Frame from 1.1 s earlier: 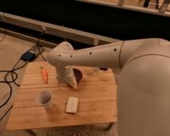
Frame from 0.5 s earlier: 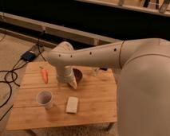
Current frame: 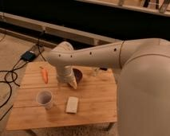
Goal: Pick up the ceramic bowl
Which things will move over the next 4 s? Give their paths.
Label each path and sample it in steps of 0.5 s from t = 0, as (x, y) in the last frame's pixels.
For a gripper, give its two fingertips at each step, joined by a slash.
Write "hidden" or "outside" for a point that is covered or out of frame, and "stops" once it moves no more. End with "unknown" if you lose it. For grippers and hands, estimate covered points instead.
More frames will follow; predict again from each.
robot's right gripper: (60, 90)/(77, 88) (60, 90)/(77, 88) (64, 86)/(80, 84) (71, 81)/(85, 79) (75, 79)/(89, 77) (78, 78)/(91, 77) (77, 78)/(90, 77) (78, 80)/(88, 79) (81, 78)/(82, 78)

